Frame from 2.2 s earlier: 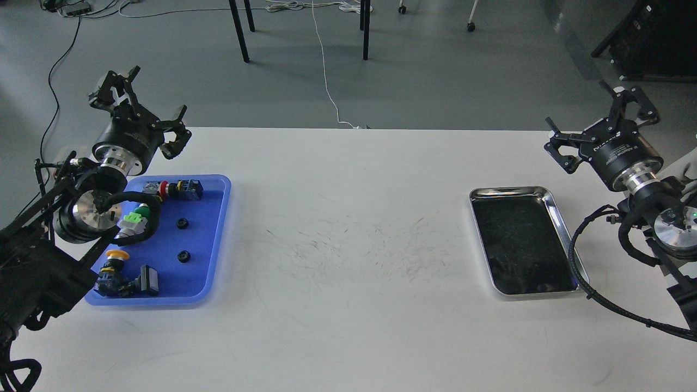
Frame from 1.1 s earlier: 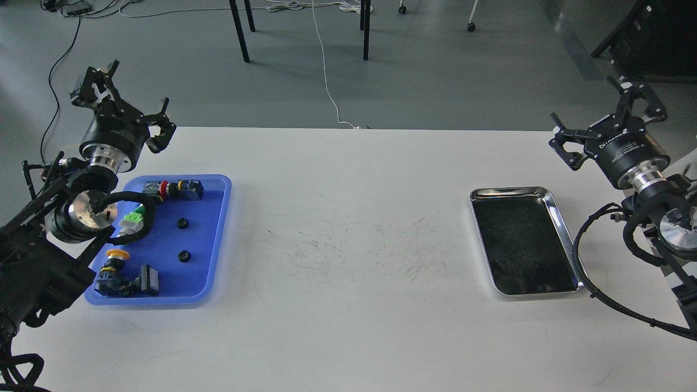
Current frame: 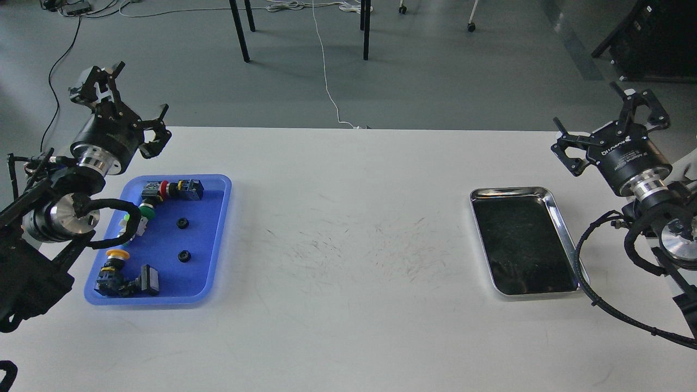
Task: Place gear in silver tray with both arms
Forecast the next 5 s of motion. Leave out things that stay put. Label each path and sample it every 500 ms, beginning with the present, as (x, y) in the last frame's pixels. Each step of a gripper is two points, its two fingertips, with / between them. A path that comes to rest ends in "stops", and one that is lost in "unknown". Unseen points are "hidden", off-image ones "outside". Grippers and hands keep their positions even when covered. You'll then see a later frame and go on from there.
small black gear: (183, 223) (183, 223) (183, 223) (183, 223) (183, 223) (183, 223) (183, 223) (183, 223) (185, 224) (210, 187) (325, 175)
robot's left gripper: (119, 68)/(161, 106) (118, 64)/(160, 103) (126, 75)/(138, 121) (183, 201)/(154, 207) (193, 228)/(160, 212) (192, 233)/(161, 218) (198, 233)/(171, 219) (196, 233)/(179, 223) (186, 229)/(182, 227) (195, 185)/(192, 183) (314, 159)/(311, 156)
robot's right gripper: (612, 84)/(559, 117) (608, 87)/(557, 120) (609, 86)/(557, 118) (612, 84)/(560, 117) (610, 86)/(559, 119) (610, 86)/(558, 120) (607, 86)/(556, 120) (606, 87)/(555, 121) (604, 88)/(554, 122) (604, 84)/(553, 119) (627, 75)/(575, 113)

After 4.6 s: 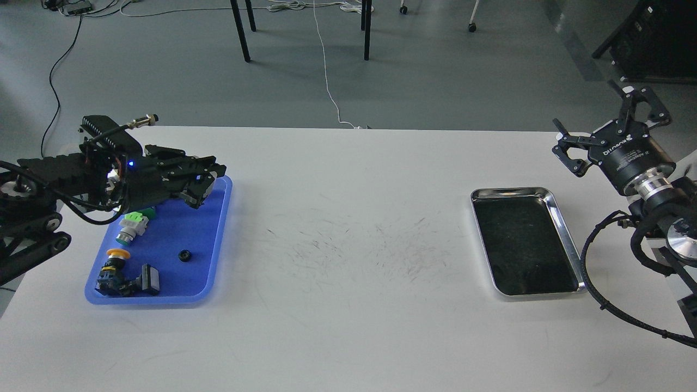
small black gear: (220, 171) (370, 176) (391, 204) (406, 230) (397, 247) (393, 255) stops
robot's left gripper: (212, 171)/(209, 169) (366, 172)/(363, 169) (437, 213)/(434, 211) (407, 227)/(404, 225) (408, 245)/(397, 238) (419, 254)/(384, 235) (417, 144)/(384, 157) (195, 38)/(204, 83) (176, 47)/(189, 92) (165, 53)/(179, 98) (157, 53)/(171, 97)
robot's right gripper: (609, 82)/(558, 118) (633, 76)/(580, 114) (636, 78)/(583, 115) (633, 80)/(580, 118) (626, 80)/(574, 118) (621, 83)/(570, 121) (627, 57)/(573, 101) (522, 26)/(510, 83) (390, 177)/(429, 182) (361, 245)/(399, 233) (373, 252)/(408, 239)

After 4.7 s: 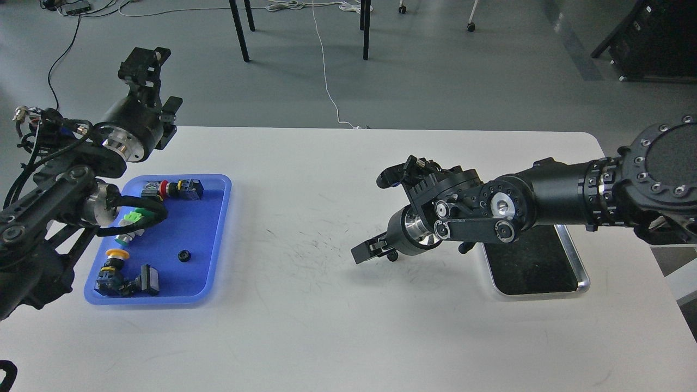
small black gear: (392, 256) (392, 256) (392, 256) (390, 255) (426, 213) (502, 173) (542, 220) (513, 226) (504, 230) stops
robot's left gripper: (159, 51)/(173, 96) (156, 53)/(170, 98) (155, 54)/(168, 98) (155, 53)/(168, 98) (147, 52)/(161, 97) (152, 54)/(165, 99) (158, 56)/(170, 101) (155, 55)/(168, 100) (140, 51)/(152, 96) (95, 35)/(96, 81) (102, 90)/(84, 124)
robot's right gripper: (362, 254)/(398, 241) (374, 253)/(407, 240) (376, 259)/(404, 248) (395, 257)/(396, 257) (389, 230)/(389, 230) (528, 173)/(528, 173) (535, 221)/(536, 221) (498, 223)/(535, 227) (506, 158)/(541, 171) outside/(572, 58) (649, 54)/(596, 95)

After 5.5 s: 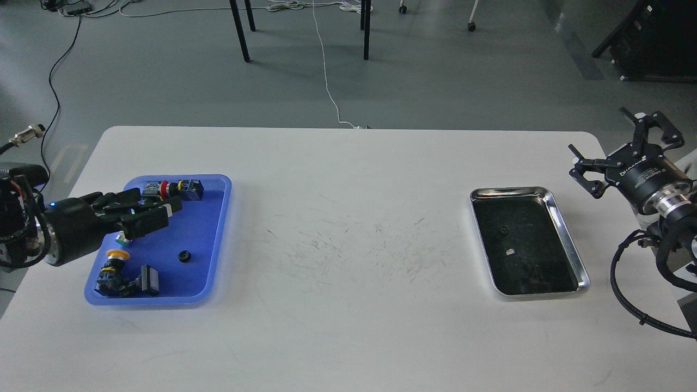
small black gear: (184, 257) (184, 257) (184, 257) (184, 257) (184, 257) (194, 237) (210, 197) (299, 174) (413, 232) (410, 246) (412, 262)
robot's left gripper: (177, 200)/(140, 194) (196, 250)/(164, 223) (193, 262)/(166, 237) (195, 263)/(178, 247) (189, 260)/(179, 251) (186, 262)/(184, 261) (193, 206)/(192, 204) (293, 166)/(292, 164) (422, 235)/(420, 233) (409, 246)/(407, 244) (415, 264)/(411, 259)
robot's right gripper: (621, 111)/(574, 144) (607, 121)/(562, 153) (612, 120)/(567, 152) (613, 116)/(567, 149) (613, 113)/(567, 146) (615, 112)/(569, 145) (626, 103)/(577, 137) (689, 95)/(635, 132) outside/(648, 140) outside/(645, 147) outside/(646, 147)

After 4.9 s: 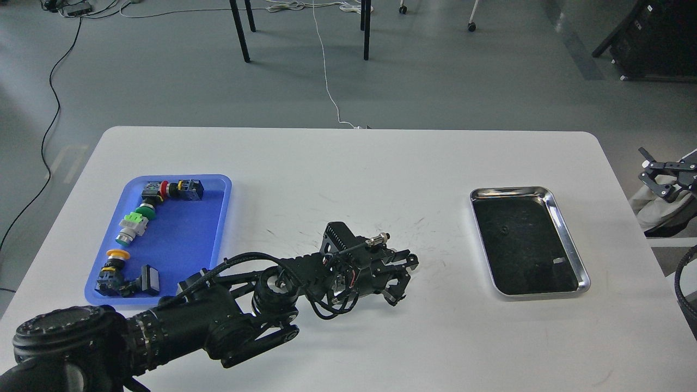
small black gear: (412, 261) (411, 269) (410, 270) (409, 270) (409, 270) (409, 270) (409, 270) (409, 270) (410, 268) (410, 265) (403, 247)
robot's left gripper: (415, 261)/(412, 257) (426, 274)/(405, 252) (434, 219)/(399, 199) (281, 68)/(263, 96) (158, 82)/(175, 125) (172, 112)/(185, 153) (170, 116)/(183, 156) (167, 113)/(181, 153) (164, 111)/(178, 151) stops
robot's right gripper: outside/(646, 147) (677, 114)/(627, 149) (618, 99)/(575, 141) (538, 61)/(513, 115) (394, 142)/(427, 165) (385, 258)/(425, 247) (380, 280)/(417, 265) (391, 276)/(421, 263) (398, 273)/(417, 266) (413, 269)/(417, 267) (405, 254)/(406, 254)

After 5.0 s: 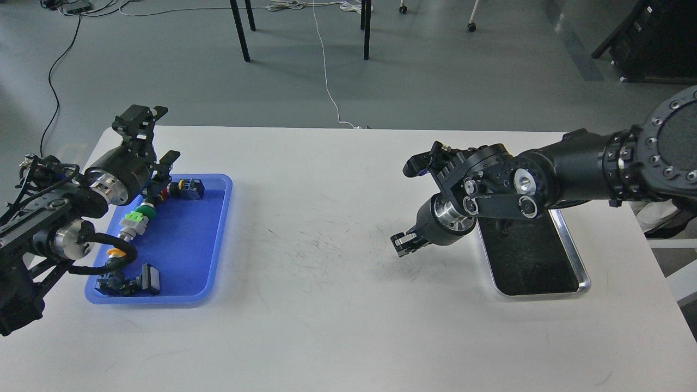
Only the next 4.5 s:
small black gear: (403, 246) (450, 247) (497, 248) (530, 250) stops
robot's left gripper: (159, 110)/(173, 151) (161, 111)/(174, 151) (162, 111)/(174, 151) (164, 111)/(176, 152) (163, 109)/(175, 149) (166, 46)/(188, 90) (181, 56)/(210, 96) (198, 63)/(229, 101) (158, 59)/(199, 92) (159, 81)/(199, 114)
robot's right gripper: (405, 253)/(406, 253) (520, 193)/(522, 193) (538, 251)/(540, 251) (509, 248)/(543, 246) (515, 124)/(544, 145) outside/(601, 24) (602, 92)/(551, 119) (575, 97)/(527, 123) (562, 93)/(515, 120) (586, 89)/(539, 121)

